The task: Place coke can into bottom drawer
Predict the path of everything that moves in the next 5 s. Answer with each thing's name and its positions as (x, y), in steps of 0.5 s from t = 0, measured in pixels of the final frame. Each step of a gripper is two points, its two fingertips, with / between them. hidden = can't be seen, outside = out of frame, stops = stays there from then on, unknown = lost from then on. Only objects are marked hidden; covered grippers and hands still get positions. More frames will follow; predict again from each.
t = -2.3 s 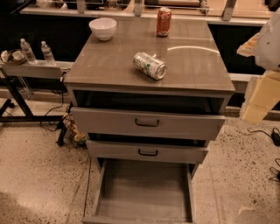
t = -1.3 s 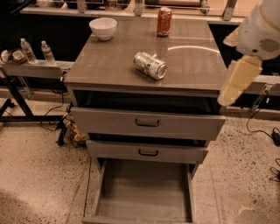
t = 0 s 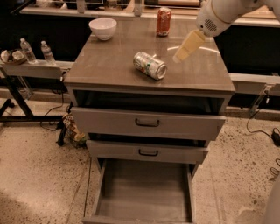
red coke can: (164, 22) (164, 22) (164, 22) (164, 22) (164, 22) (161, 22) (154, 23) (147, 24) (145, 25) stops
robot gripper with yellow fingers: (175, 59)/(185, 29) (168, 49)/(177, 24) (163, 44)/(171, 21) (159, 39)/(167, 19) (152, 32)/(162, 15) (148, 27)/(157, 13) (145, 29)/(154, 15) (143, 30)/(150, 16) (143, 31)/(150, 17) (139, 23)/(147, 12) (132, 20)/(143, 11)

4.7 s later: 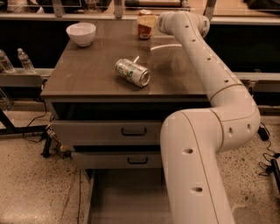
red coke can: (145, 25) (145, 25) (145, 25) (145, 23) (145, 22) (149, 19) (161, 14) (163, 15) (174, 18) (189, 23) (205, 28)
robot gripper with yellow fingers: (138, 20)/(146, 10) (131, 23)/(142, 12) (127, 30)/(140, 17) (131, 27)/(142, 18) (134, 24)/(145, 18) (140, 20)/(150, 17) (151, 15)/(161, 12) (153, 16)/(162, 13) (164, 20)/(172, 16) (179, 25)/(186, 20) (194, 30)/(200, 25)

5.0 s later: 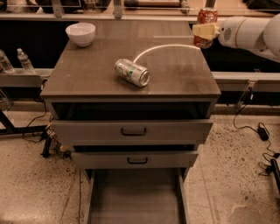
red coke can: (205, 28) (224, 36) (243, 45) (261, 59) (278, 84) (278, 115) (270, 137) (258, 155) (246, 172) (218, 182) (205, 185)
robot gripper with yellow fingers: (194, 30)/(200, 25) (211, 39)/(218, 32) (229, 48)/(235, 40) (248, 63)/(253, 53) (269, 89)/(272, 77) (270, 122)/(274, 109) (262, 144)/(267, 130) (249, 162)/(255, 146) (236, 180)/(243, 163) (210, 191)/(216, 172) (197, 193)/(203, 175)

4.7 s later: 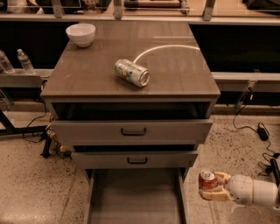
red coke can: (208, 185) (203, 185) (191, 183) (178, 182) (169, 185) (167, 187) (161, 193) (154, 198) (148, 199) (143, 196) (141, 196)
robot gripper with yellow fingers: (200, 193)/(207, 175) (195, 193)/(201, 175) (184, 191)/(189, 174) (171, 190)/(176, 173) (164, 193)/(167, 175) (162, 195)/(165, 178) (157, 202)/(160, 185) (150, 207)/(153, 190) (143, 208)/(147, 191) (139, 205)/(142, 188) (135, 205)/(138, 185)

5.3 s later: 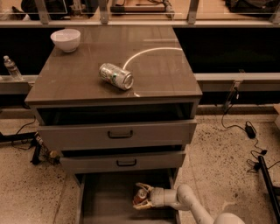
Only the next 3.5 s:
red coke can: (140, 197) (144, 202) (145, 205) (146, 208) (146, 210) stops
robot gripper with yellow fingers: (134, 207)/(136, 184) (142, 218)/(145, 184) (149, 222)/(154, 184) (155, 222)/(163, 184) (162, 222)/(172, 184) (170, 220)/(180, 179) (178, 216)/(188, 175) (183, 214)/(193, 172)

